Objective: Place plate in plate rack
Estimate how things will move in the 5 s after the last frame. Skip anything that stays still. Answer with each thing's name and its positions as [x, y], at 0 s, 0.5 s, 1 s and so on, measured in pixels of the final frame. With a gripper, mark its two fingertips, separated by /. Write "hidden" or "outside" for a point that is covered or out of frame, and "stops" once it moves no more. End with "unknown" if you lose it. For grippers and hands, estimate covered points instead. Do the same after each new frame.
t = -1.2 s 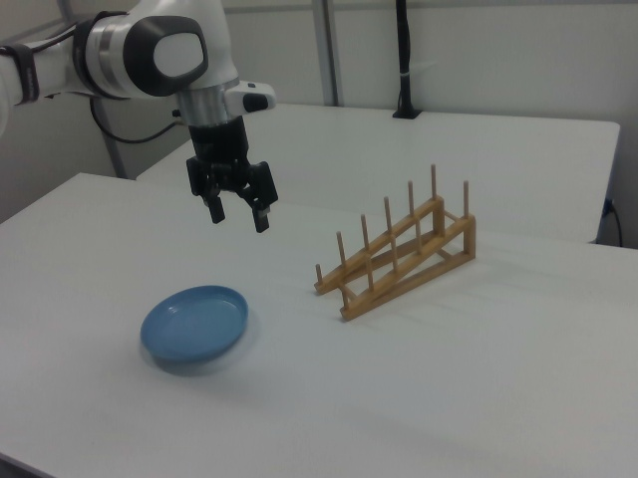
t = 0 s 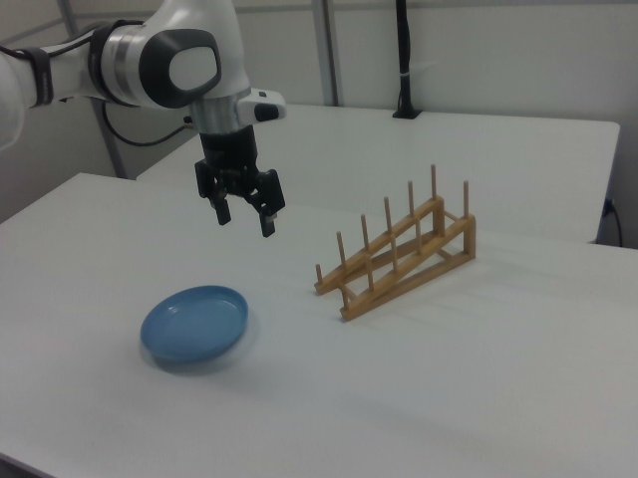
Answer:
blue plate: [194, 324] [194, 324] [194, 324] [194, 323] [194, 321] [193, 318] [200, 306] [237, 255] [275, 215] [315, 193] [355, 172]
gripper: [269, 235]/[228, 224] [267, 251]/[222, 239] [269, 277]/[229, 267] [259, 312]/[226, 305] [254, 327]/[229, 322] [247, 323]/[238, 321] [246, 320]/[239, 319] [263, 253]/[261, 253] [327, 185]/[324, 186] [381, 133]/[378, 134] [396, 127]/[393, 128]

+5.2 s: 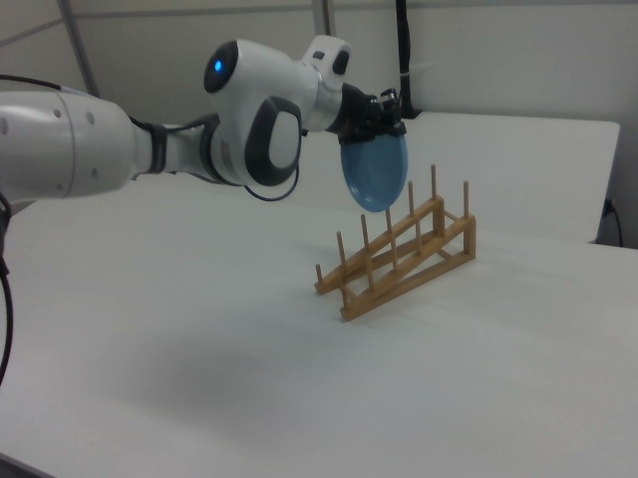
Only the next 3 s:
blue plate: [374, 162] [383, 170] [392, 178] [393, 194] [394, 211] stops
gripper: [403, 129]/[401, 131] [420, 133]/[418, 134] [419, 155]/[417, 156] [418, 186]/[416, 187] [424, 192]/[407, 202] [408, 195]/[369, 197] [300, 228]/[268, 215]

